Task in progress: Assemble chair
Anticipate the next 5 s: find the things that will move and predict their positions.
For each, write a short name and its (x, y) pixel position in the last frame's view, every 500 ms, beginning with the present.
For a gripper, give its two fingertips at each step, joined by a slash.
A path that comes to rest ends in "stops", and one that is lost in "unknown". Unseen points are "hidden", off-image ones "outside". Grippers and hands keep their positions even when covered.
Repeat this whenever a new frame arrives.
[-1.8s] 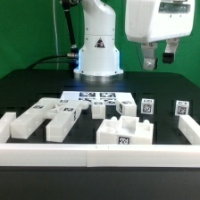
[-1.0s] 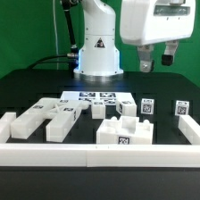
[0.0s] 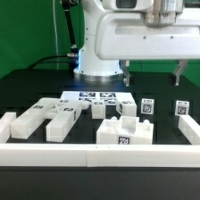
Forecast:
white chair seat: (125, 132) (125, 132) (125, 132) (125, 132) (125, 132) (125, 133) (132, 133) (149, 136) (162, 139) stops
gripper: (133, 85)/(169, 84) (135, 105)/(171, 106) (135, 123)/(170, 124) (133, 130)/(167, 131) (139, 131)/(161, 132) (150, 131)/(151, 131) (151, 131)/(152, 131) (170, 134)/(172, 134) (185, 136)/(187, 136) (180, 137)/(187, 137) (159, 125)/(191, 125)

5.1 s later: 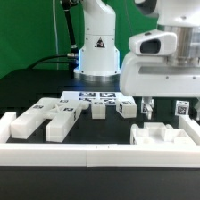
white chair leg: (126, 108) (126, 108) (126, 108) (126, 108) (126, 108) (126, 108) (126, 108) (126, 108) (126, 108) (130, 106) (135, 100)
gripper: (157, 120)/(191, 120) (142, 102)/(175, 102) (136, 103)/(166, 102) (125, 102)/(153, 101) (119, 103)/(147, 102) (114, 102)/(142, 101) (114, 107)/(141, 107) (114, 110)/(140, 109) (117, 110)/(136, 110) (122, 110)/(134, 110) (130, 98)/(143, 97)

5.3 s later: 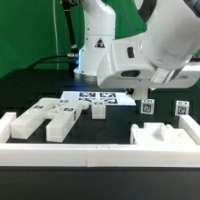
white chair leg: (138, 92) (142, 92) (149, 90) (158, 92) (167, 93) (175, 98) (185, 104) (188, 112) (190, 118) (190, 120) (189, 122)
gripper: (132, 92)/(144, 92) (136, 93)/(149, 93) (143, 89)/(157, 88) (152, 86)/(167, 86) (161, 85)/(176, 85) (171, 93)/(187, 92) (179, 95)/(195, 95) (183, 104)/(198, 103) (185, 109)/outside (183, 113)/(198, 112) (183, 113)/(198, 112)

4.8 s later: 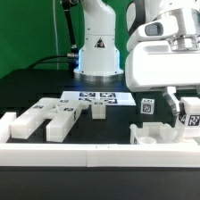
gripper: (184, 114)/(198, 113) (183, 113)/(198, 112) (175, 113)/outside (171, 108)/outside (171, 98)/outside (170, 109)/outside (170, 112)/outside (171, 113)/outside (181, 114)/(196, 112) (179, 113)/(197, 113) (181, 112)/(198, 114)

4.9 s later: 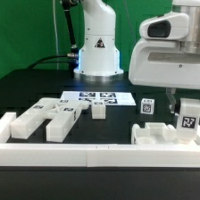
white chair seat: (163, 139) (167, 139) (170, 139) stops
white chair leg: (188, 123) (190, 123) (192, 123) (193, 123) (192, 123) (192, 123) (192, 123) (192, 123) (192, 123) (193, 123) (194, 123)
gripper: (181, 112)/(198, 114) (183, 112)/outside (189, 111)/outside (192, 111)/outside (184, 108)/outside (179, 111)/outside (176, 115)/outside (176, 117)/outside (186, 116)/outside (187, 115)/outside (189, 114)/outside

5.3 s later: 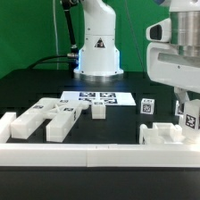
gripper: (190, 113)/outside (188, 112)/outside (186, 110)/outside (183, 114)/outside (180, 116)/outside (186, 117)/outside (189, 116)/outside (188, 116)/outside (189, 115)/outside (190, 114)/outside (193, 114)/outside

